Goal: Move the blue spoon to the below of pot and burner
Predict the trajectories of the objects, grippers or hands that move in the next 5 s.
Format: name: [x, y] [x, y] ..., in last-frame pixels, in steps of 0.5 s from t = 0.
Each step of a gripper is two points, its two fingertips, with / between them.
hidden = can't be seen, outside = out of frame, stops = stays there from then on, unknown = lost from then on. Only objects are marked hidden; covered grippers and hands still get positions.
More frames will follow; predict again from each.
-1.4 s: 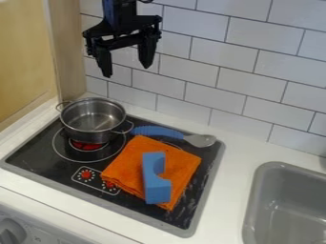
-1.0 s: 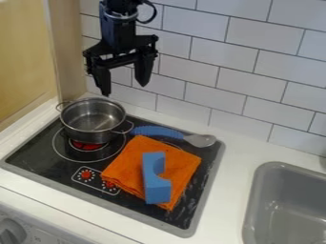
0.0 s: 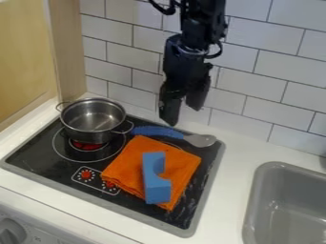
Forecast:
blue-handled metal spoon: [174, 136] [174, 136] [174, 136] [174, 135] [176, 133] [179, 130] [172, 116] [163, 98] [154, 80] [126, 98] [97, 117]
black robot gripper: [173, 126]/[197, 111] [169, 132]/[190, 118] [171, 148]/[187, 135] [173, 148]/[186, 139] [176, 144]/[186, 137] [179, 141]/[186, 135] [173, 127]/[182, 121] [164, 110]/[176, 103] [156, 93]/[170, 86] [125, 111]/[138, 104] [94, 129]/[106, 122]

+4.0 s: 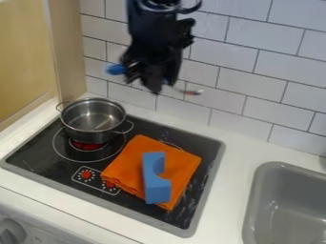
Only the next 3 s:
blue-handled metal spoon: [154, 80] [126, 98] [97, 117] [69, 135] [63, 141] [61, 145] [60, 148]
black robot gripper: [156, 93]/[170, 86] [125, 111]/[138, 104] [94, 129]/[106, 122] [63, 147]/[75, 140] [54, 154]/[70, 142] [49, 158]/[72, 140] [45, 162]/[74, 139]

